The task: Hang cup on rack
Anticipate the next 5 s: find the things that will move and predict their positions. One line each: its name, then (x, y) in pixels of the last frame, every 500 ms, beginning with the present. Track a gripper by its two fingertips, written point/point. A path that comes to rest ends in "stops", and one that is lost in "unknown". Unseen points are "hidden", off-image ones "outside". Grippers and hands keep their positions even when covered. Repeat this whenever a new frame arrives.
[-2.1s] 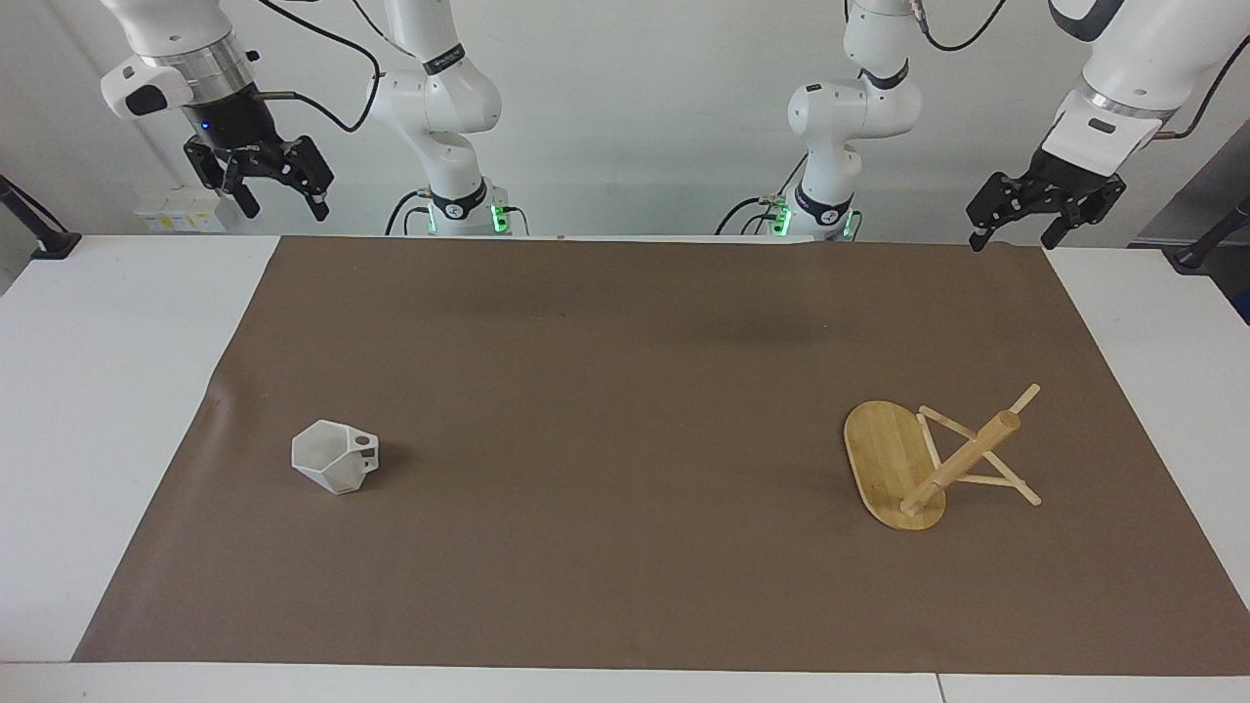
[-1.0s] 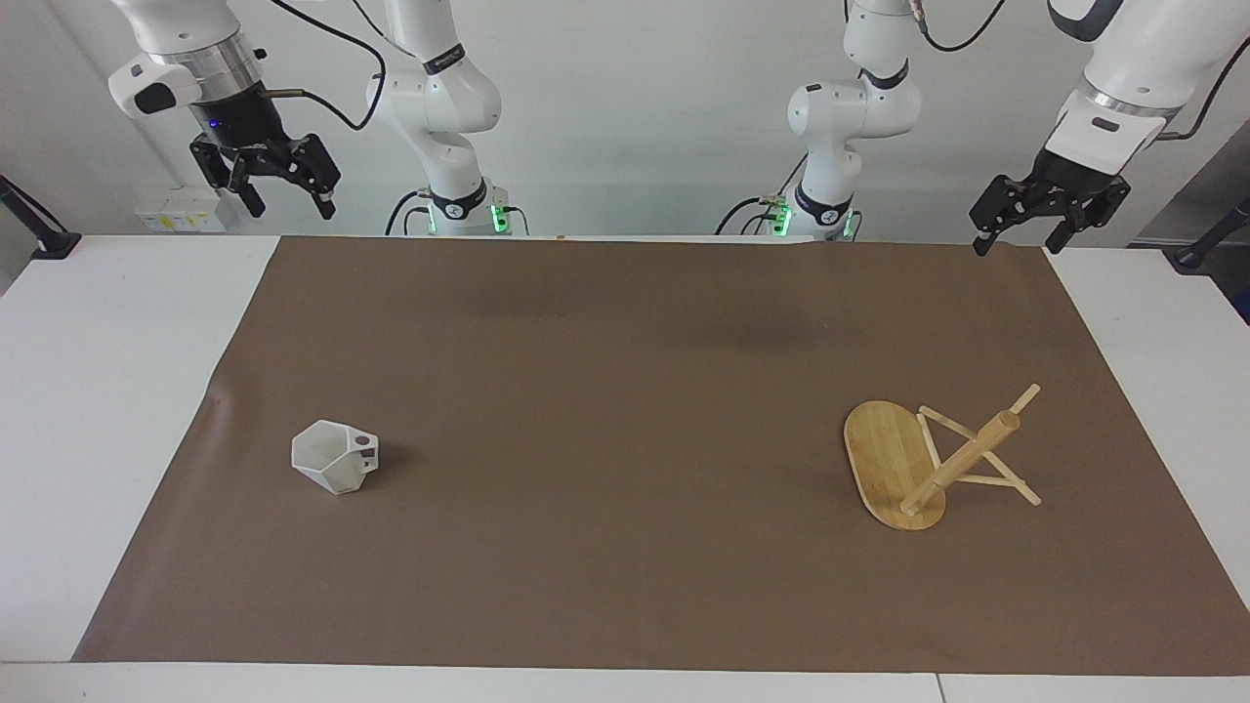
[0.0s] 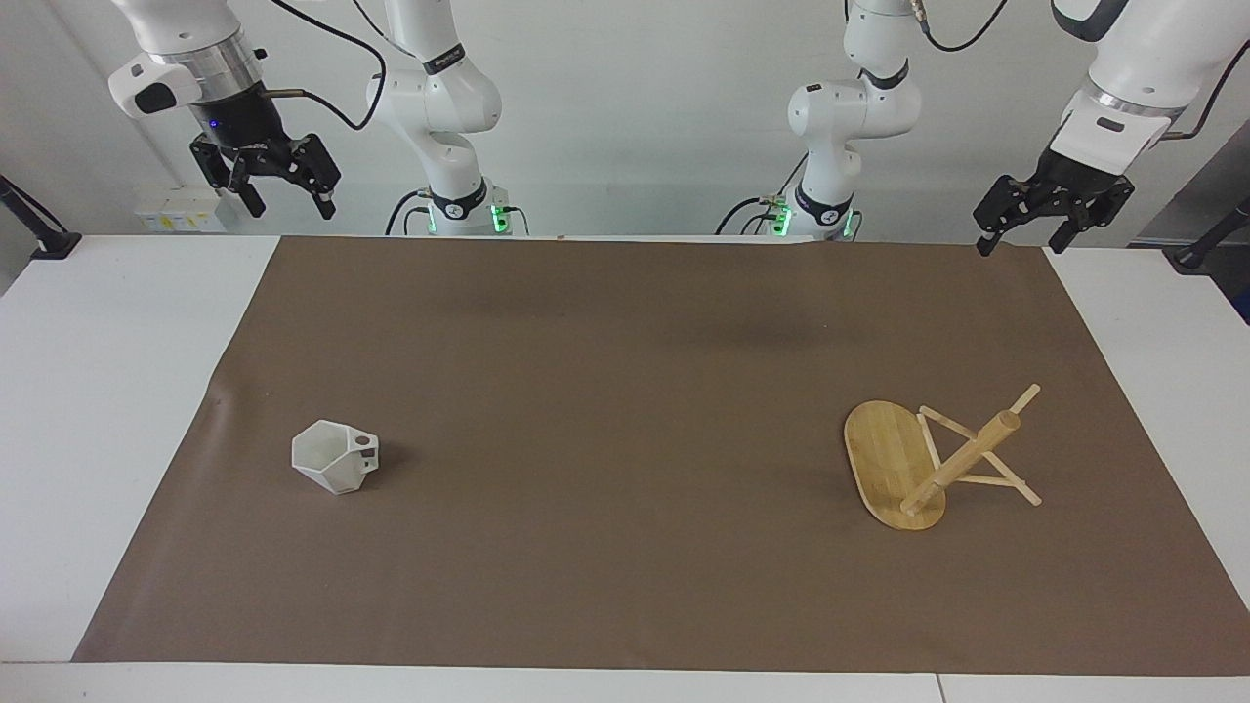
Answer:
robot's right gripper: (261, 213)/(327, 215) (261, 213)/(327, 215) (261, 213)/(327, 215) (261, 213)/(327, 215) (261, 213)/(327, 215) (261, 213)/(327, 215) (261, 213)/(327, 215) (269, 189)/(334, 191) (276, 224)/(342, 223) (261, 327)/(327, 325) (250, 391)/(315, 388)

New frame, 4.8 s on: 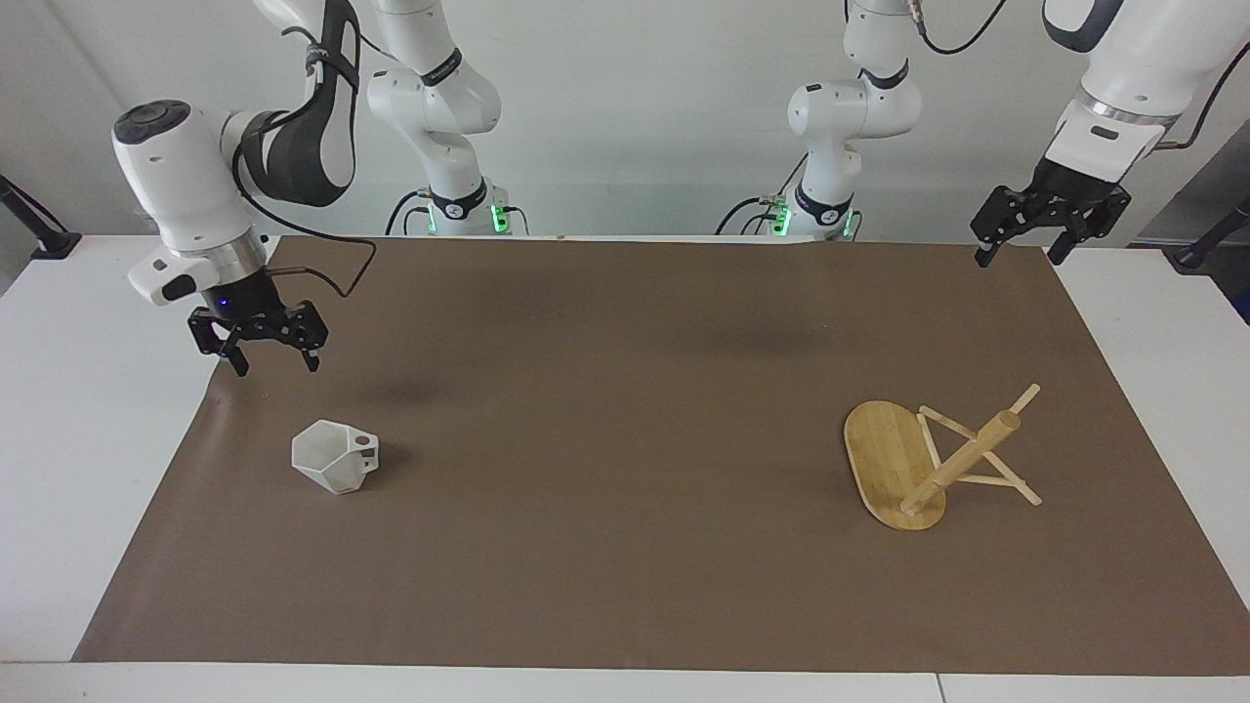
white faceted cup: (334, 455) (334, 455) (334, 455) (337, 450) (336, 441) (346, 431) (412, 410) (503, 406) (626, 370) (724, 340) (778, 317)
robot's left gripper: (984, 261)/(1052, 257) (986, 261)/(1054, 257) (983, 260)/(1052, 257) (985, 259)/(1055, 255) (986, 258)/(1055, 255) (985, 258)/(1055, 255) (985, 258)/(1055, 255) (967, 262)/(1036, 260) (939, 257)/(1005, 256) (924, 260)/(989, 262) (906, 268)/(968, 271)
robot's right gripper: (246, 373)/(312, 368) (258, 430)/(321, 427) (262, 438)/(323, 435) (283, 443)/(311, 441) (301, 443)/(304, 443) (308, 436)/(310, 436) (372, 416)/(374, 416) (471, 407)/(472, 407) (592, 374)/(594, 374) (690, 350)/(691, 350) (743, 321)/(744, 321)

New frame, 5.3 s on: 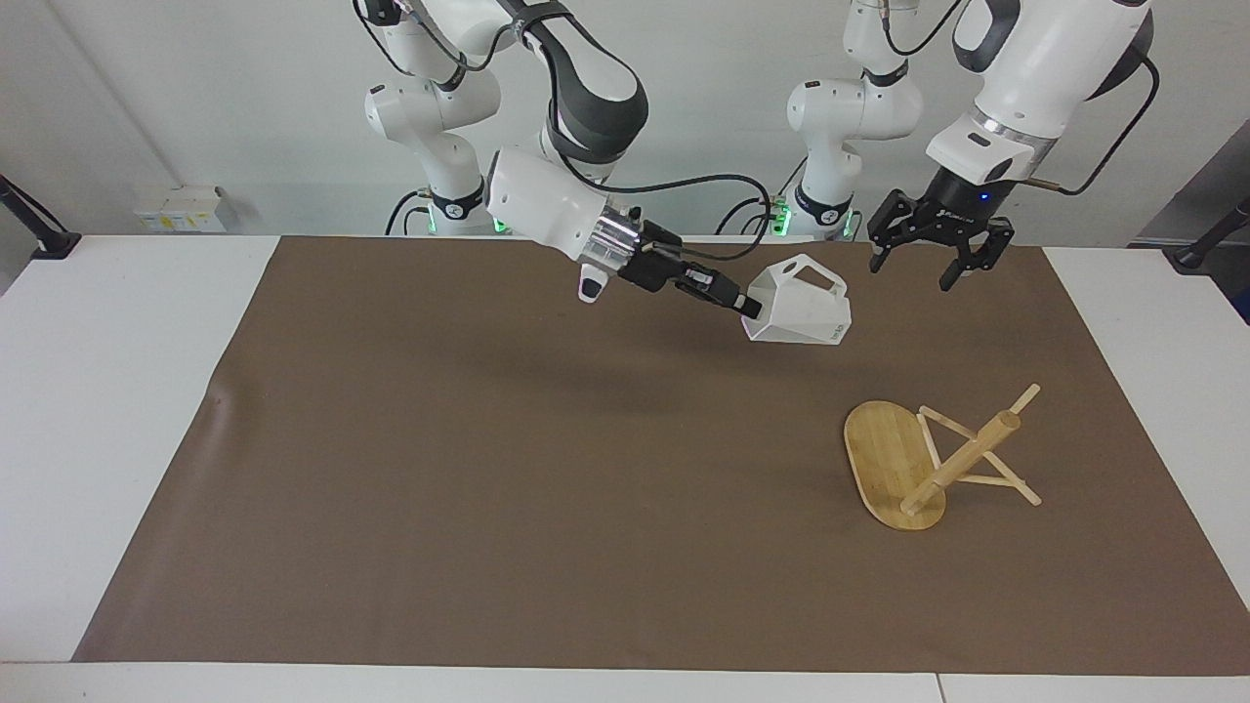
robot's left gripper: (876, 269)/(942, 284) (890, 259)/(949, 298) (879, 259)/(927, 304) (845, 288)/(877, 337) (820, 284)/(849, 332) (810, 292)/(844, 338) (805, 305)/(841, 350) (795, 306)/(832, 352) (796, 316)/(826, 352) stops

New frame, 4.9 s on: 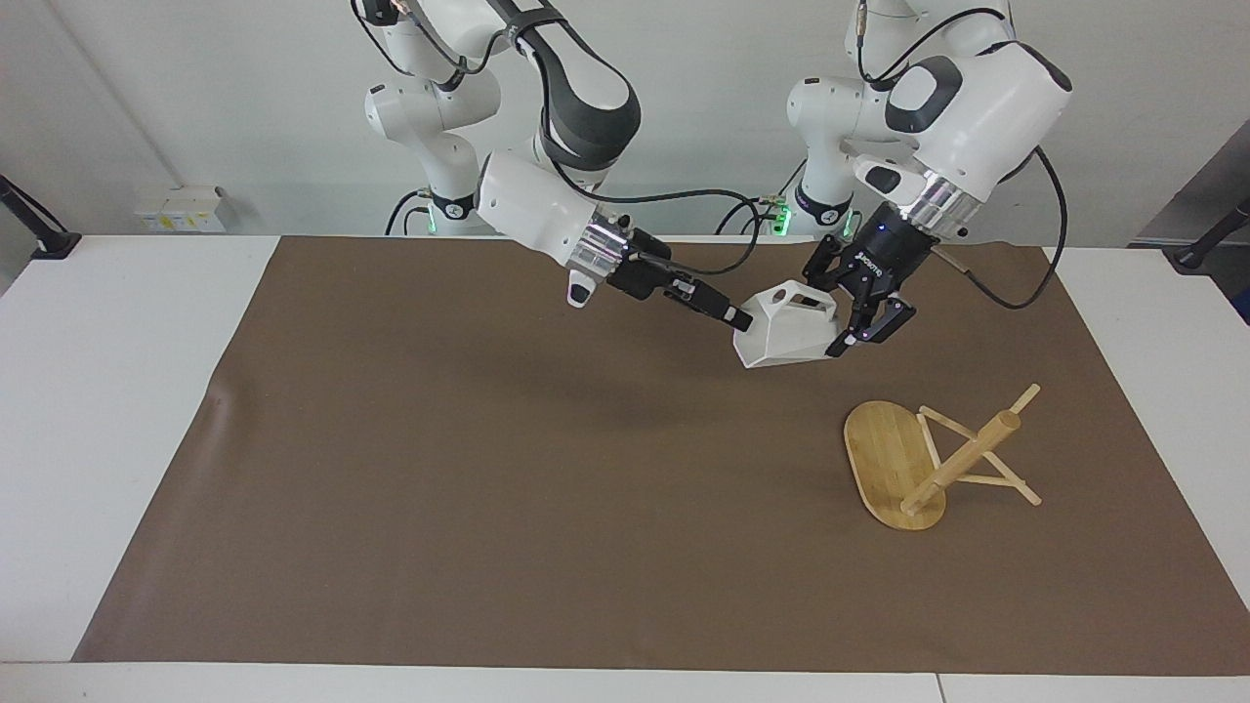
white faceted cup: (787, 326) (797, 331) (823, 345) (844, 374) (849, 400) (860, 416) (876, 422) (886, 428) (899, 432) (905, 432) (913, 432)
robot's left gripper: (800, 319)/(830, 353) (805, 321)/(838, 355) (835, 329)/(872, 362) (848, 355)/(891, 385) (837, 374)/(883, 399) (837, 388)/(882, 407) (846, 393)/(889, 407) (855, 401)/(896, 412) (861, 402)/(902, 413) (868, 403)/(905, 411) (872, 403)/(908, 409)
robot's right gripper: (742, 322)/(748, 325) (729, 319)/(750, 324) (698, 345)/(727, 339) (594, 407)/(644, 382) (466, 428)/(522, 399) (373, 403)/(436, 377) (302, 345)/(365, 336) (274, 296)/(336, 297) (244, 258)/(311, 261) (246, 264)/(311, 268) (230, 263)/(294, 269)

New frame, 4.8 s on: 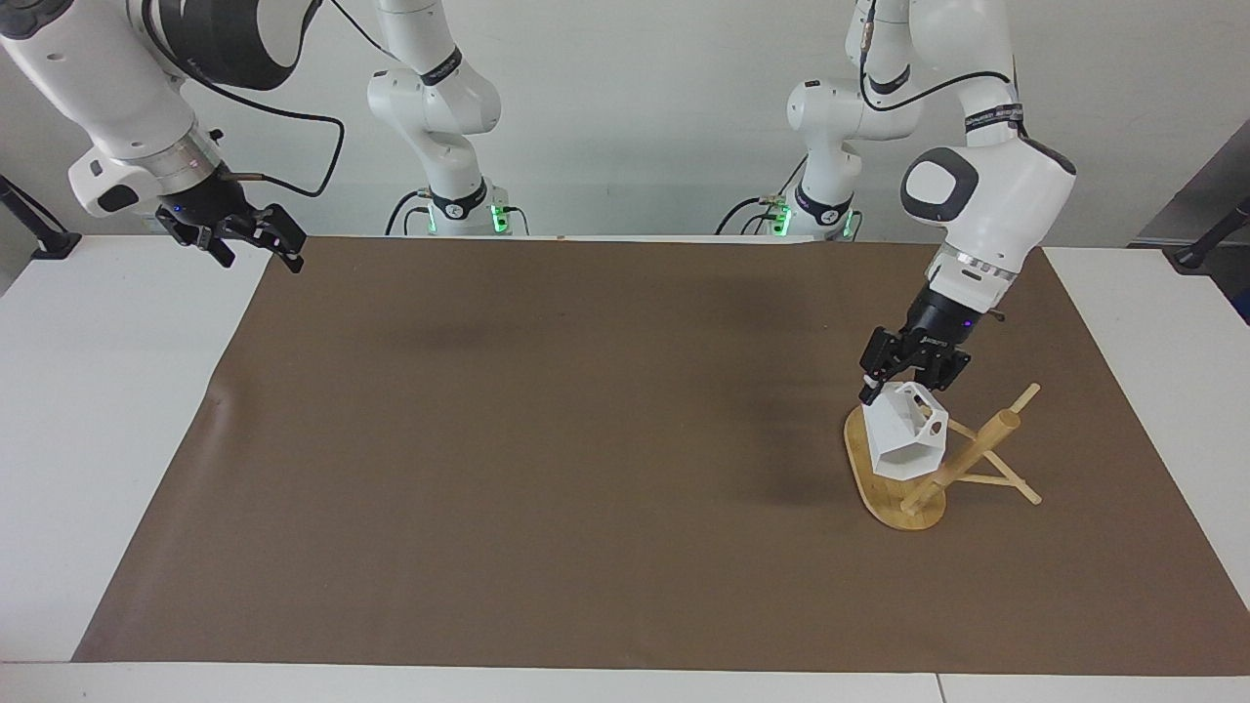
white faceted cup: (906, 432) (928, 432) (928, 433) (933, 462) stops
robot's left gripper: (867, 402)/(904, 409) (890, 403)/(924, 408) (890, 403)/(922, 406) (886, 399)/(924, 403) (886, 388)/(933, 394) (925, 300)/(988, 308) (950, 233)/(1020, 238) (947, 243)/(1017, 247) (957, 258)/(1029, 262) (964, 274)/(1037, 279) (954, 257)/(1026, 262)

